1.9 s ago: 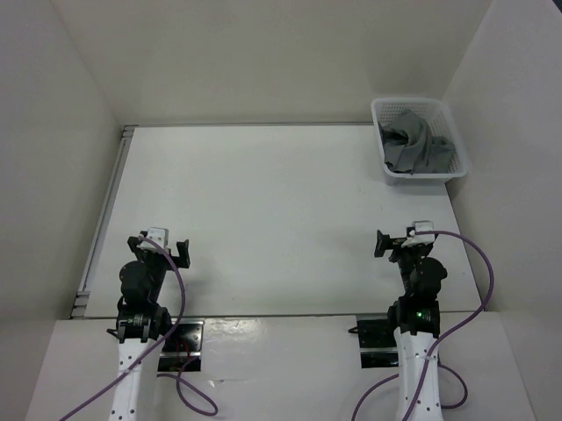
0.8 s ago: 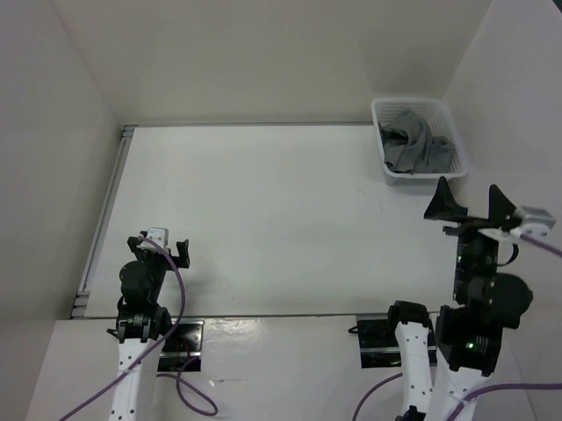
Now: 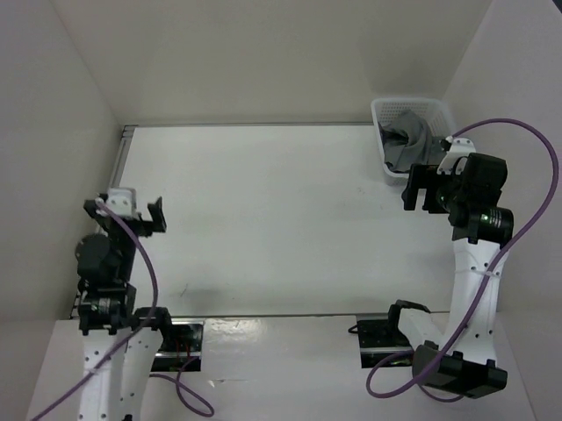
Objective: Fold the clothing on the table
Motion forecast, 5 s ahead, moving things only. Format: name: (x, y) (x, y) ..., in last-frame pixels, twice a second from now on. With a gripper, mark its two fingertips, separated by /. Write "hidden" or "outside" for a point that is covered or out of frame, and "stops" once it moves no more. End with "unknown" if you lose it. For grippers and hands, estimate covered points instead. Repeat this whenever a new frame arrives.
grey pleated skirt: (414, 145) (414, 145) (414, 145) (414, 145) (409, 141) (393, 129) (348, 153) (306, 226) (303, 232) stops
robot's left gripper: (122, 193)/(160, 196) (138, 173)/(170, 175) (134, 198)/(167, 198) (131, 202)/(163, 202) (133, 206)/(164, 206) (132, 207)/(164, 208) (127, 209)/(160, 208) (136, 206)/(168, 210) (203, 217)/(219, 220) (221, 232)/(232, 232) (230, 228)/(241, 225)
robot's right gripper: (404, 194)/(439, 194) (402, 170)/(433, 172) (408, 149)/(436, 152) (401, 161)/(427, 164) (410, 151)/(411, 151) (410, 115)/(410, 115) (329, 142)/(346, 117) (324, 233)/(336, 210) (378, 205)/(408, 191) (388, 205)/(418, 198) (390, 204)/(419, 198)

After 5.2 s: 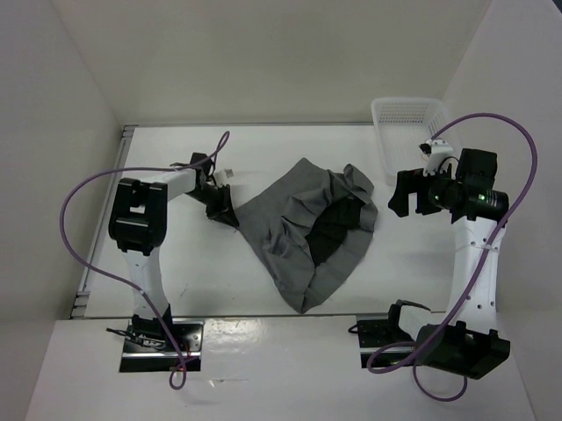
grey pleated skirt: (305, 231) (289, 208) (284, 204) (284, 204) (284, 204) (284, 204) (283, 204) (282, 205) (279, 196) (278, 150) (283, 145)
robot's left gripper: (238, 225)/(238, 225) (225, 162)/(235, 165) (199, 168)/(222, 171) (196, 183)/(214, 182) (203, 173)/(218, 172) (219, 178)/(233, 177) (218, 174)/(233, 173) (221, 172)/(232, 172) (231, 173)/(231, 173) (202, 89)/(202, 89) (206, 126)/(206, 126)
robot's right gripper: (390, 203)/(419, 198) (373, 208)/(398, 200) (349, 199)/(372, 185) (326, 172)/(343, 165) (316, 152)/(332, 147) (317, 164)/(329, 160) (311, 164)/(323, 160) (304, 162)/(314, 158) (298, 157)/(298, 157) (323, 92)/(323, 92) (344, 129)/(344, 129)

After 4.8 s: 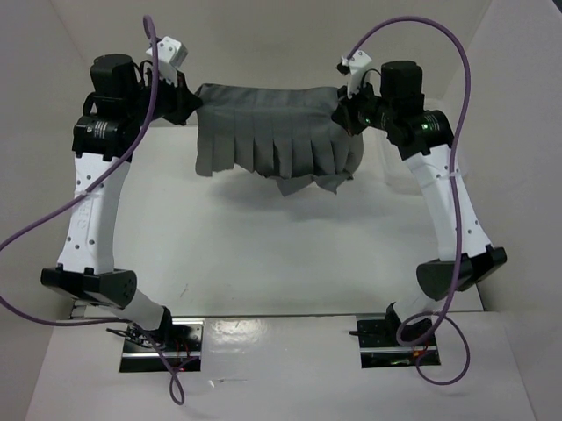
grey pleated skirt: (278, 134) (292, 166) (302, 165) (301, 185) (294, 189) (294, 205) (291, 188) (285, 161) (282, 199) (278, 171) (284, 198)
robot's left gripper: (199, 100)/(199, 100) (212, 145)/(212, 145) (225, 117)/(225, 117) (223, 135)/(223, 135) (226, 143)/(226, 143) (224, 144)/(224, 144) (228, 153)/(228, 153) (184, 119)/(184, 119) (194, 179)/(194, 179) (201, 151)/(201, 151) (187, 168)/(187, 168)
robot's right gripper: (335, 115)/(335, 115) (353, 139)/(353, 139) (352, 117)/(352, 117) (362, 136)/(362, 136) (348, 135)/(348, 135) (348, 137)/(348, 137) (330, 154)/(330, 154) (328, 120)/(328, 120) (342, 179)/(342, 179) (332, 141)/(332, 141) (336, 159)/(336, 159)

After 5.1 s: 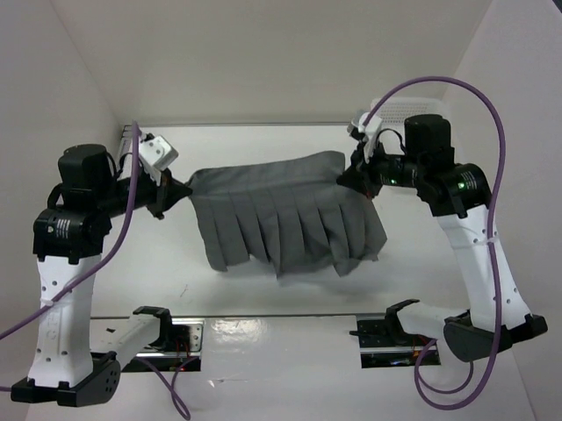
grey pleated skirt: (287, 215) (285, 250) (284, 232) (291, 232) stops
robot's left gripper: (190, 188)/(190, 188) (205, 200)/(205, 200) (207, 170)/(215, 173) (183, 147)/(209, 153) (178, 188)/(204, 195) (146, 207)/(177, 212) (140, 208)/(172, 212) stops
robot's right gripper: (339, 178)/(339, 178) (332, 202)/(332, 202) (323, 186)/(332, 181) (339, 160)/(364, 152) (341, 205)/(361, 190) (335, 244)/(347, 228) (328, 257)/(338, 241) (324, 265)/(332, 249) (315, 295)/(316, 279) (313, 323)/(308, 305) (309, 256)/(316, 233)

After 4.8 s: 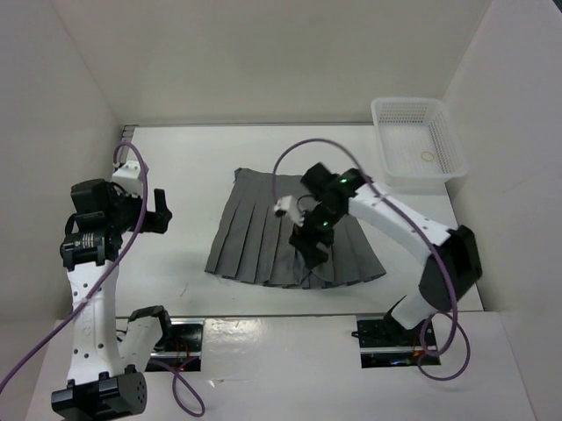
grey pleated skirt: (291, 232) (291, 232) (291, 232) (291, 232) (291, 232) (291, 232) (291, 232) (291, 232) (291, 232) (291, 232) (278, 228)
robot's left gripper: (139, 208)/(171, 213) (141, 210)/(172, 214) (140, 209)/(171, 214) (140, 209)/(171, 214) (140, 209)/(171, 214) (140, 209)/(171, 213) (181, 210)/(205, 220) (210, 195)/(228, 202) (228, 204)/(240, 209) (236, 202)/(237, 202) (217, 203)/(217, 203)
robot's right gripper: (308, 269)/(312, 247) (304, 265)/(310, 245) (302, 270)/(309, 252) (307, 285)/(310, 268) (313, 298)/(313, 281) (301, 282)/(303, 262) (336, 218)/(356, 207) (354, 213)/(376, 205) (356, 216)/(377, 209) (363, 212)/(384, 206) (362, 213)/(383, 207)

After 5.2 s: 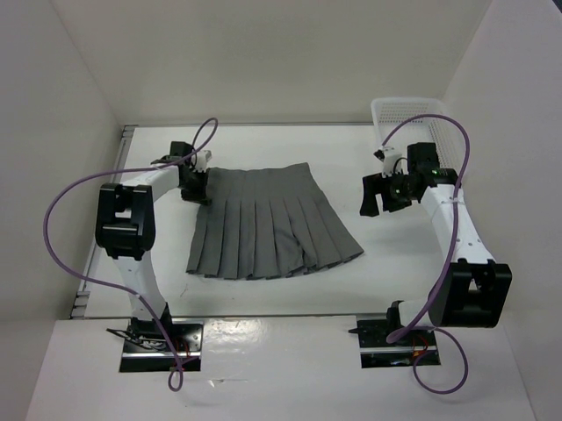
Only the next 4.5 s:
robot's left gripper: (207, 203)/(207, 203) (191, 189)/(213, 190) (189, 183)/(207, 184) (195, 168)/(211, 170) (205, 176)/(218, 178) (207, 172)/(216, 173) (212, 174)/(212, 174) (218, 174)/(218, 175) stops
robot's right gripper: (361, 212)/(383, 206) (351, 198)/(371, 191) (323, 176)/(339, 169) (315, 175)/(329, 170) (312, 178)/(326, 174) (310, 181)/(324, 176) (307, 178)/(320, 173) (305, 174)/(317, 169) stops

